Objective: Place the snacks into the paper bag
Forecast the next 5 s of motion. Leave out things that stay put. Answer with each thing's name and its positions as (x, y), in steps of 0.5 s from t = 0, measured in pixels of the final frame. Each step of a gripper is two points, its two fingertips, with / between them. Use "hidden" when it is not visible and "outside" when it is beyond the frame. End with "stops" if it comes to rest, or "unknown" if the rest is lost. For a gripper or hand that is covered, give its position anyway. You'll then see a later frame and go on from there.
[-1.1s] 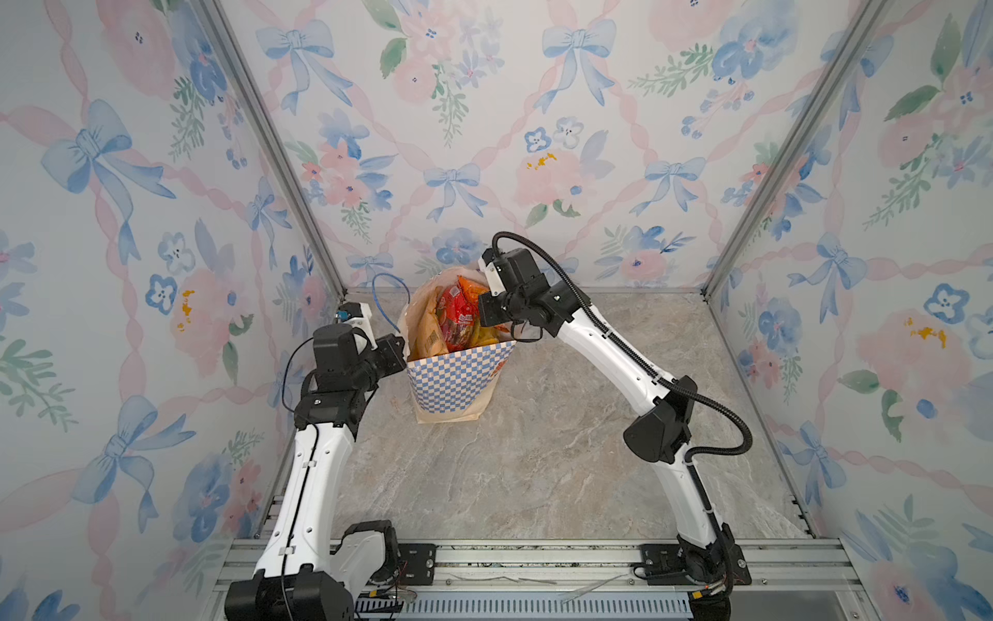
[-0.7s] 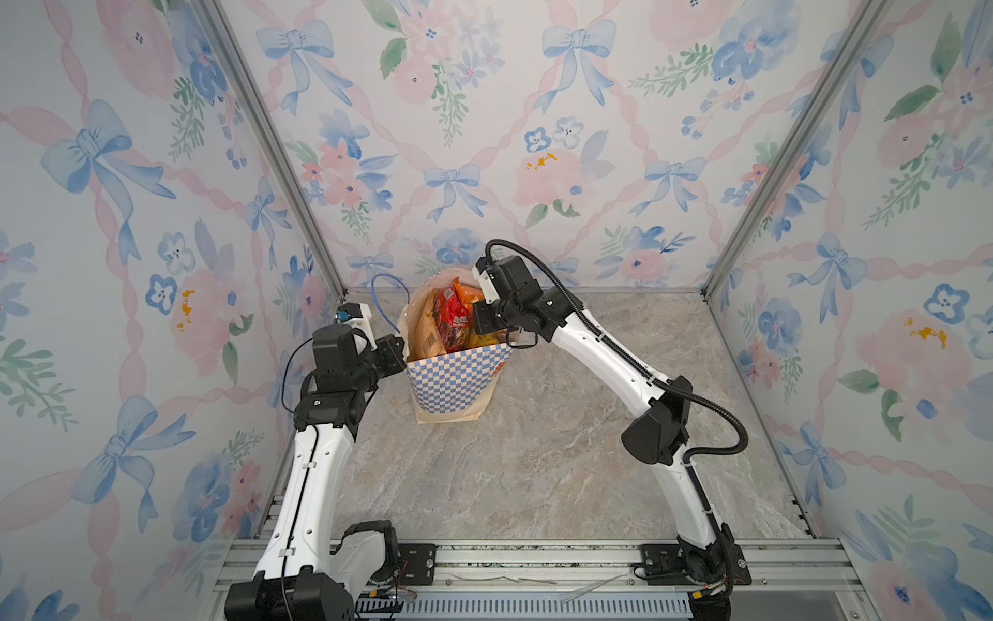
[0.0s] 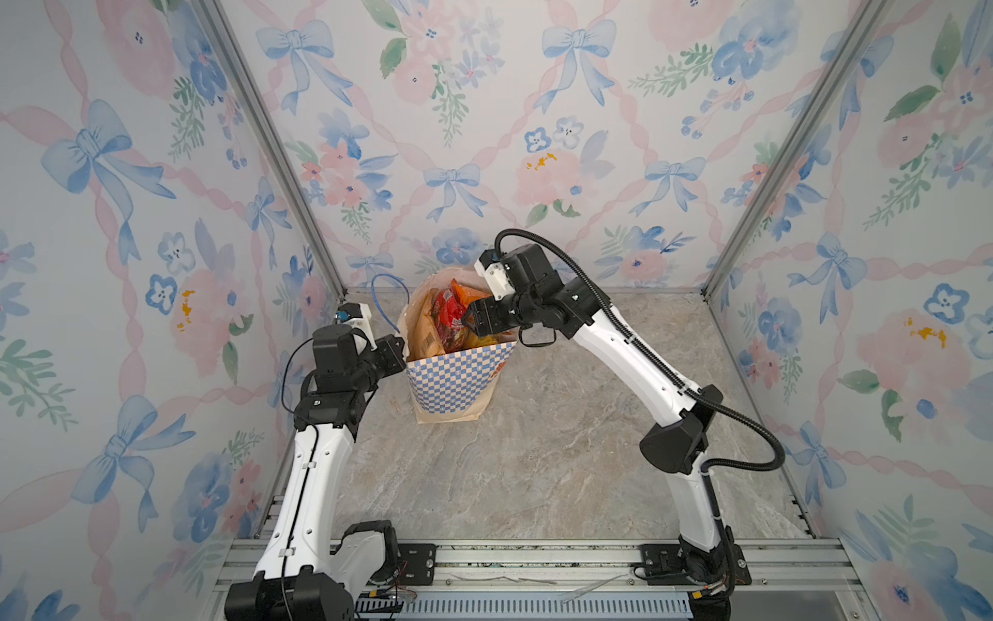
right gripper: (461, 317)/(466, 323) (543, 281)/(548, 287) (548, 293)/(551, 298) (546, 291)/(549, 295) (526, 288)/(531, 296) (517, 273)/(529, 290) (505, 264)/(515, 283) (485, 256)/(494, 276) (465, 252)/(477, 272) (456, 258)/(470, 278) (457, 272)/(475, 286)

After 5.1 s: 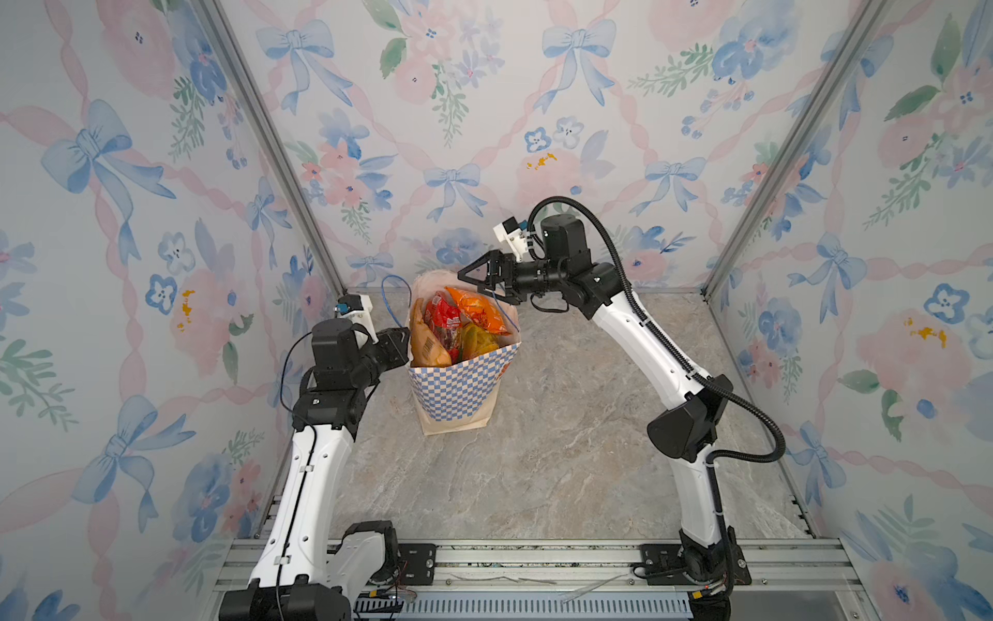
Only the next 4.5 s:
left gripper: (410, 332)/(413, 346) (411, 328)/(414, 343) (413, 320)/(422, 329) (405, 315)/(419, 314) (393, 320)/(407, 315) (379, 348)/(388, 338) (377, 362)/(393, 351) (387, 388)/(409, 381) (370, 386)/(412, 380) (374, 376)/(416, 371)
right gripper: (458, 275)/(476, 287) (486, 278)/(501, 289) (537, 289)/(545, 295) (649, 320)/(659, 337) (638, 374)/(641, 393) (624, 373)/(624, 396) (636, 374)/(633, 399) stops

